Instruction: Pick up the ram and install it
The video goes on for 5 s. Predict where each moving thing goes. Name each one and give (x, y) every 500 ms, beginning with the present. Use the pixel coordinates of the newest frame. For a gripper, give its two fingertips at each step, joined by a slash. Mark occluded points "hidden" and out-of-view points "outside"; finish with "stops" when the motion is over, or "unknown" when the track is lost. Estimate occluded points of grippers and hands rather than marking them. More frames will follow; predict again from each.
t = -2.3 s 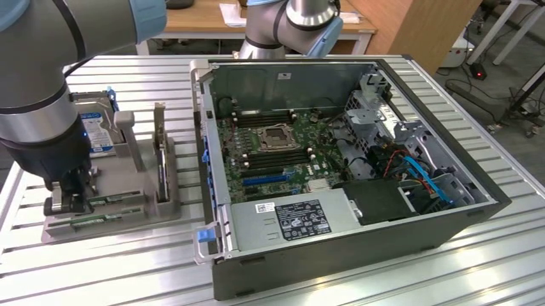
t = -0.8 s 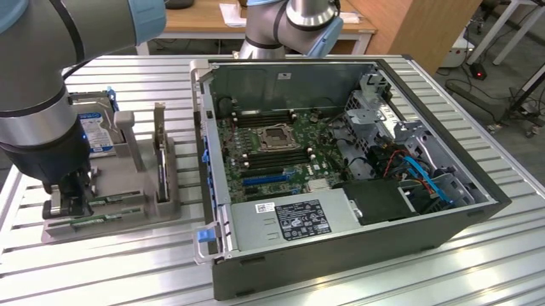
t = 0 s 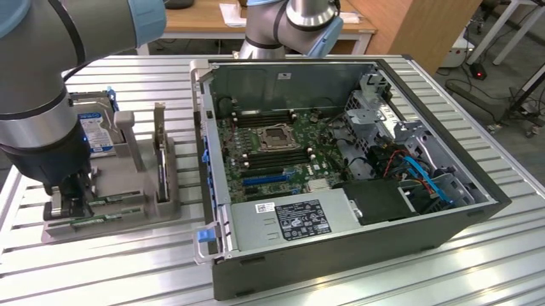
gripper: (87, 202)/(85, 216) (88, 203)/(86, 218) (89, 205)/(86, 219) (90, 207)/(88, 221) (91, 209)/(89, 223) stops

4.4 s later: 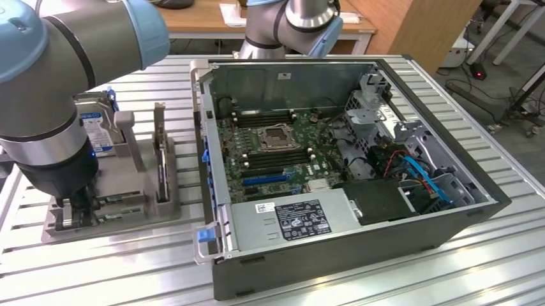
gripper: (93, 211)/(91, 225) (93, 211)/(91, 225) (96, 211)/(94, 224) (100, 210)/(99, 224) (103, 210)/(102, 224) (107, 210)/(106, 223) (110, 210)/(109, 223) stops

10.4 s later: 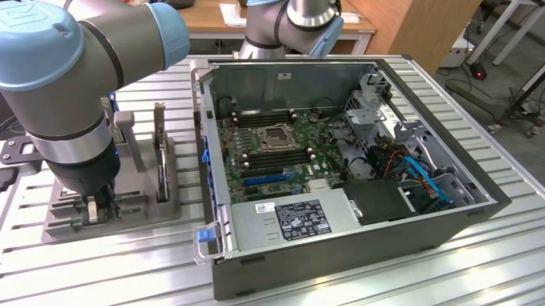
green RAM stick: (95, 219) (95, 219) (95, 219) (95, 218) (94, 217) (93, 215) (92, 212) (90, 210) (89, 208) (87, 205) (86, 203)
gripper: (110, 215)/(110, 216) (110, 215)/(110, 216) (110, 215)/(110, 216) (110, 214)/(110, 215) (109, 213)/(109, 213) (108, 211)/(108, 211) (107, 208)/(107, 209) (105, 205)/(105, 205) (103, 202)/(103, 203) (102, 200)/(102, 200) (101, 199)/(101, 199)

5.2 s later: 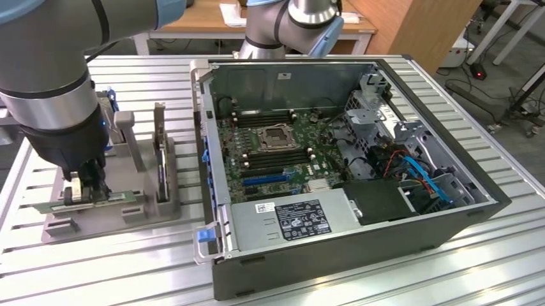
green RAM stick: (85, 202) (85, 202) (83, 201) (82, 200) (81, 198) (81, 197) (79, 195) (78, 193) (76, 191) (75, 188) (73, 186)
gripper: (101, 198)/(101, 198) (100, 196)/(100, 197) (99, 195)/(99, 195) (99, 194)/(99, 194) (98, 193)/(98, 193) (97, 192)/(97, 192) (96, 191)/(96, 191) (95, 188)/(95, 189) (94, 186)/(94, 186) (92, 183)/(92, 183) (90, 180)/(90, 180)

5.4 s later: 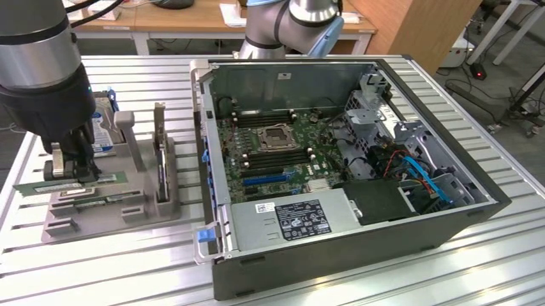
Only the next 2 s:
green RAM stick: (72, 184) (69, 181) (67, 178) (65, 175) (62, 172)
gripper: (89, 178)/(89, 178) (88, 175)/(88, 175) (86, 172)/(86, 172) (84, 169)/(84, 169) (82, 165)/(82, 166)

